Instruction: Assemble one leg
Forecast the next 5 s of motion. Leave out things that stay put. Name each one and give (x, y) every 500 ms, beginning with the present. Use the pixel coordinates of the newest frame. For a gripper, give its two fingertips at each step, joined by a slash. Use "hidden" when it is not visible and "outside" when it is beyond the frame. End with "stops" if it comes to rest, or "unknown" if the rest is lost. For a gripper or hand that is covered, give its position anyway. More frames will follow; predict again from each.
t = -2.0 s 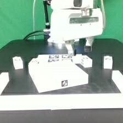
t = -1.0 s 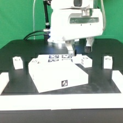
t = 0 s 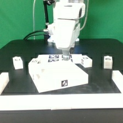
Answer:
white square tabletop: (57, 75) (57, 75) (57, 75) (57, 75) (57, 75) (57, 75) (57, 75) (52, 76) (55, 77) (70, 81) (80, 82)
white table leg: (35, 64) (35, 64) (35, 64) (35, 64) (35, 64) (35, 64) (35, 64) (31, 64) stops
gripper: (68, 59)/(71, 53) (66, 60)/(67, 53) (53, 61)/(51, 54) (50, 62)/(49, 55) (51, 66)/(48, 58) (51, 71)/(49, 63) (50, 69)/(49, 64) (49, 67)/(49, 66) (50, 67)/(50, 66) (73, 71)/(73, 70) (88, 74)/(88, 73)

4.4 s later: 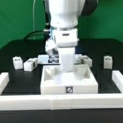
white square tabletop: (68, 80) (78, 82) (89, 83) (93, 83) stops
gripper: (67, 70)/(67, 69) (88, 73)/(87, 72) (89, 75)/(87, 71) (89, 78)/(86, 69) (89, 76)/(86, 68) (87, 64)/(86, 57) (83, 64)/(89, 57) (82, 63)/(97, 59) (93, 59)/(111, 58) (99, 59)/(116, 58) (96, 58)/(113, 56)

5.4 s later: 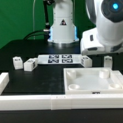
white table leg: (108, 62) (108, 62) (108, 62) (108, 62) (108, 60) (109, 49) (110, 48) (111, 47) (112, 47) (107, 51) (108, 56)
gripper: (99, 56)/(116, 54) (101, 59)/(118, 58) (100, 60)/(116, 59) (105, 60)/(112, 60) (104, 59)/(111, 59) (105, 47)/(113, 46) (107, 50)/(115, 49) (106, 47)/(114, 46) (107, 49)/(116, 47) (100, 56)/(109, 54) (99, 57)/(108, 56)

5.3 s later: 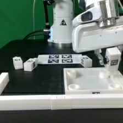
white table leg: (112, 61) (115, 65) (114, 67) (116, 68) (115, 73) (113, 73) stops
gripper: (106, 64)/(116, 62) (109, 68)/(118, 66) (107, 70)/(117, 68) (110, 72)/(120, 70) (108, 76)/(119, 75) (106, 77)/(119, 75) (101, 78)/outside (105, 70)/outside (100, 75)/outside (102, 75)/outside (108, 73)/(118, 70)

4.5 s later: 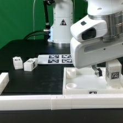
gripper: (102, 75)/outside (108, 73)/(118, 70) (108, 73)/(119, 71) (111, 71)/(121, 73) (115, 71)/(121, 75) (112, 69)/outside (104, 74)/outside (105, 77)/outside (110, 76)/(120, 73) (109, 75)/(120, 75) (110, 74)/(117, 77)

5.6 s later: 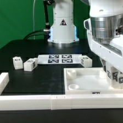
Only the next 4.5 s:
gripper: (109, 72)/(120, 80) (103, 74)/outside (102, 76)/outside (106, 77)/(122, 73) (109, 75)/(120, 75) (111, 74)/(119, 76) (113, 73)/(118, 77) (109, 71)/(122, 80) (106, 73)/outside (104, 78)/outside

